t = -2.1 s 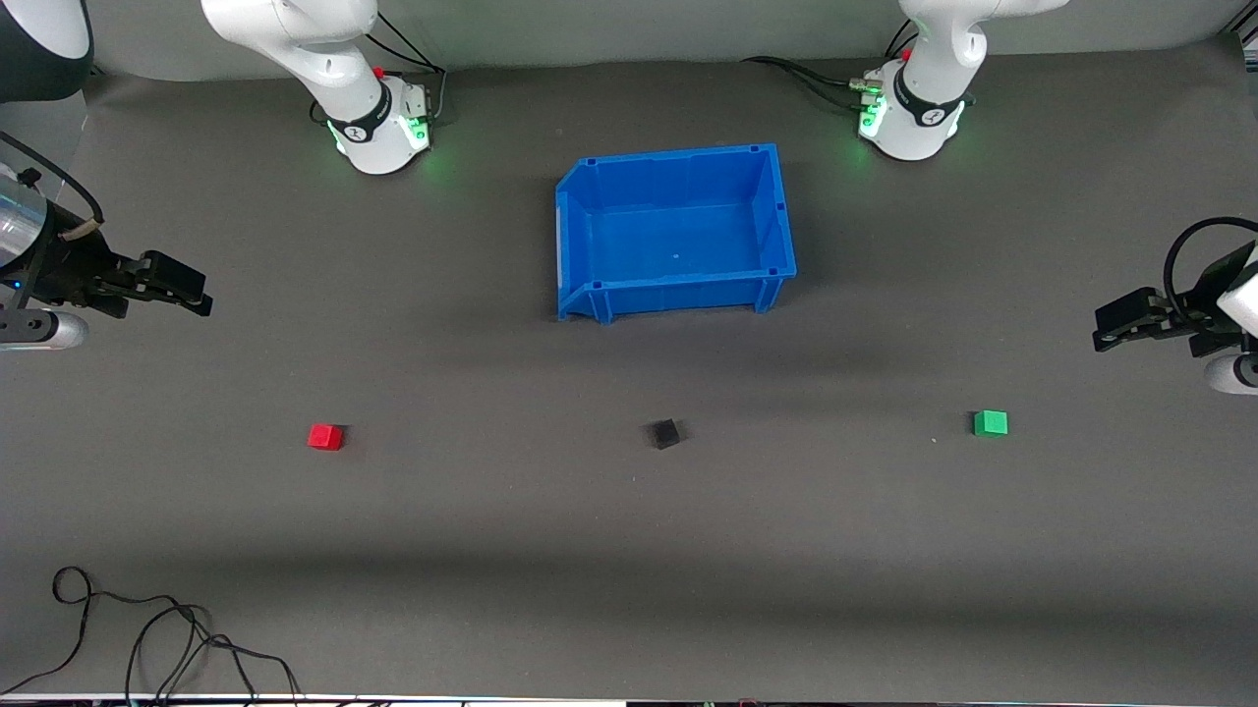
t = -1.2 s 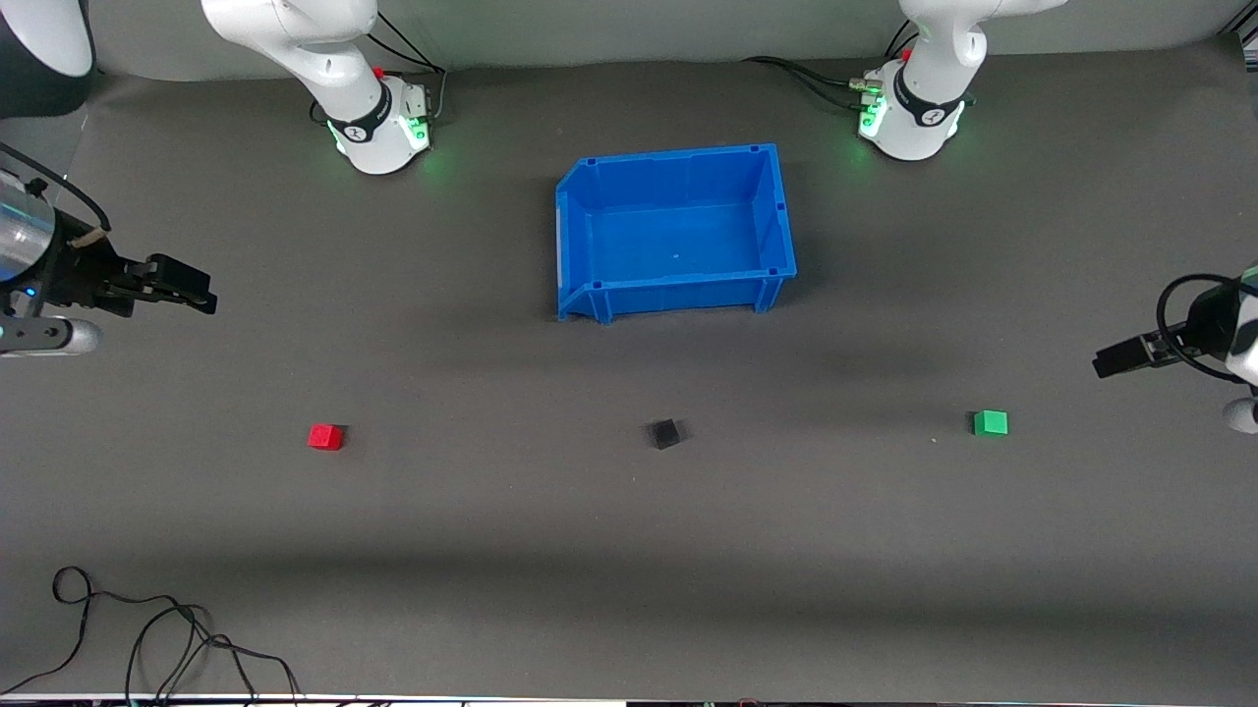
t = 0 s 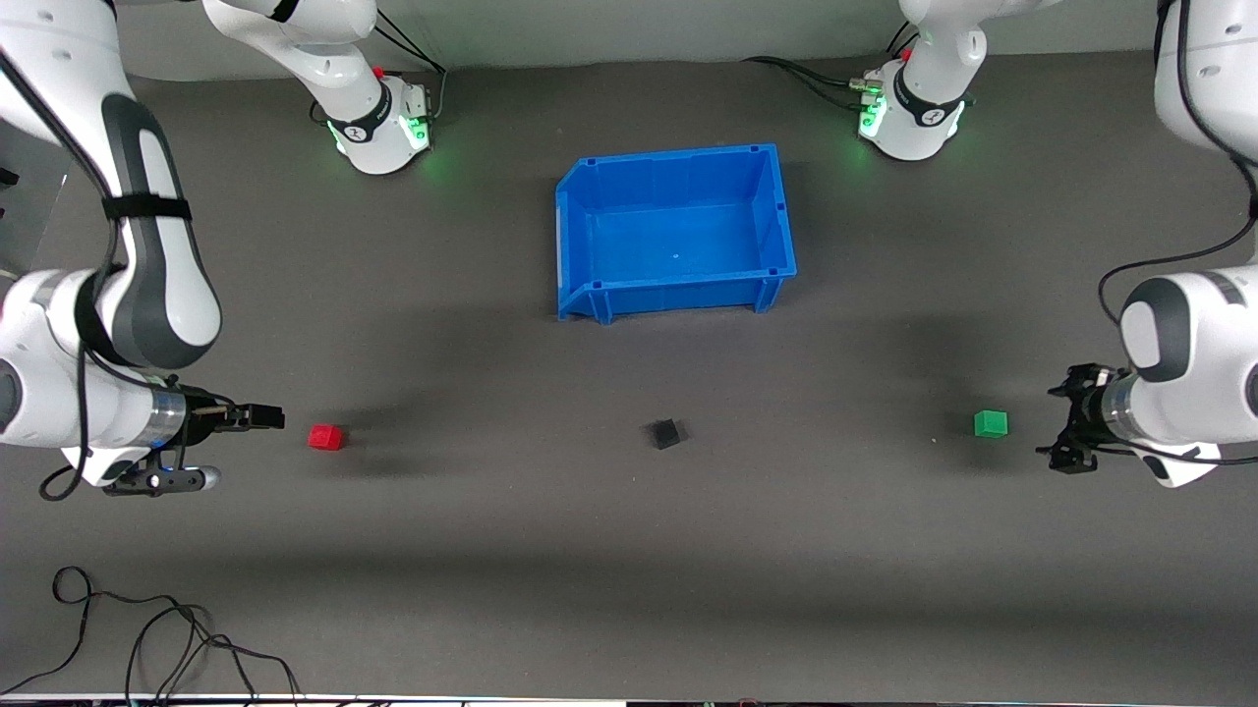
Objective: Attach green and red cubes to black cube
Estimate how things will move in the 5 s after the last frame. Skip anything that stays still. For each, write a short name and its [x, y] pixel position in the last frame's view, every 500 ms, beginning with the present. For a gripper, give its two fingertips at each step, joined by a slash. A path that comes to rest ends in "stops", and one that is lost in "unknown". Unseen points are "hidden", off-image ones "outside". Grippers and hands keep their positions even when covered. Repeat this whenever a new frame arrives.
red cube: [326, 436] [326, 436] [326, 436] [327, 436] [327, 437] [335, 440] [392, 458] [480, 467] [566, 459] [618, 442] [651, 430]
green cube: [991, 422] [991, 422] [990, 423] [987, 425] [987, 425] [981, 427] [934, 437] [820, 438] [743, 432] [719, 430] [701, 426]
robot's left gripper: [1044, 448]/[1055, 394] [1014, 467]/[1016, 417] [1005, 462]/[1007, 415] [1011, 460]/[1013, 410] [993, 450]/[998, 404] [992, 440]/[994, 419] [948, 451]/[946, 427] [830, 449]/[824, 427] [750, 439]/[743, 419] [731, 441]/[722, 421] [710, 431]/[702, 411]
robot's right gripper: [222, 424]/[280, 421] [259, 440]/[310, 438] [285, 449]/[332, 449] [303, 448]/[348, 450] [318, 450]/[340, 451] [320, 450]/[339, 453] [378, 460]/[391, 477] [464, 464]/[468, 486] [558, 453]/[561, 475] [611, 436]/[614, 458] [644, 425]/[647, 446]

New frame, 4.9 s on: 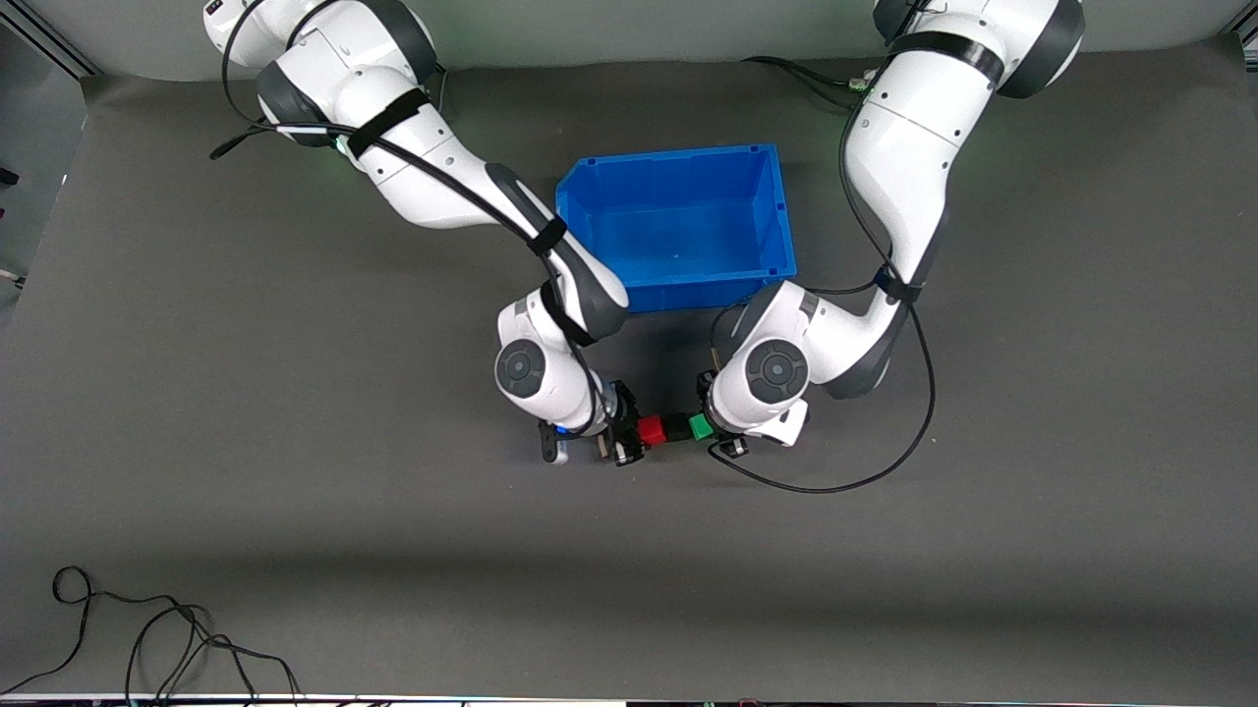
robot's left gripper: [714, 434]/[705, 414] [709, 430]/[701, 410] [708, 432]/[700, 412] [709, 447]/[696, 408] [756, 434]/[755, 377] [902, 421]/[928, 363] [911, 416]/[940, 359] [911, 416]/[940, 359] [921, 403]/[959, 350] [957, 380]/[1013, 333] [1036, 335]/[1112, 314]
robot's right gripper: [641, 426]/[644, 447] [644, 425]/[647, 446] [644, 425]/[648, 450] [641, 428]/[648, 478] [594, 425]/[606, 480] [398, 379]/[434, 433] [191, 320]/[259, 343] [171, 324]/[243, 337] [144, 319]/[216, 325] [156, 300]/[225, 298] [142, 280]/[212, 279]

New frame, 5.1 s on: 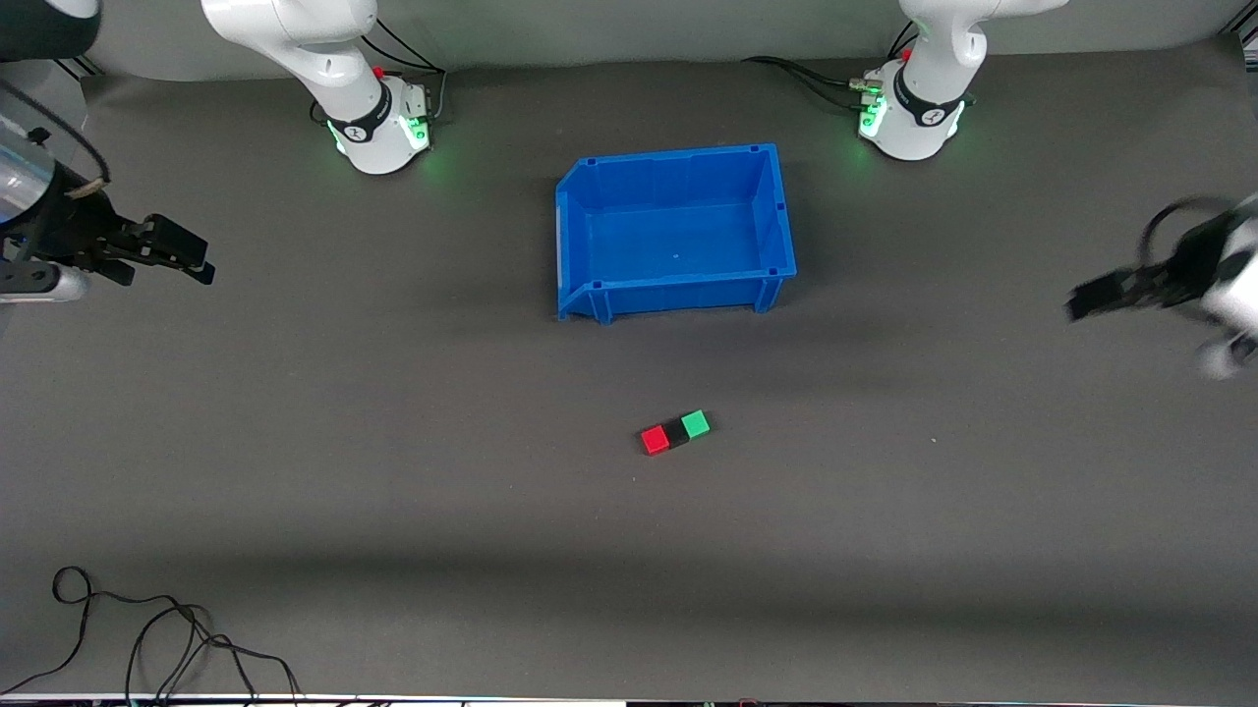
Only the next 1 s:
robot's left gripper: [1072, 313]/[1154, 301] [1112, 277]/[1205, 278] [1108, 279]/[1202, 283]

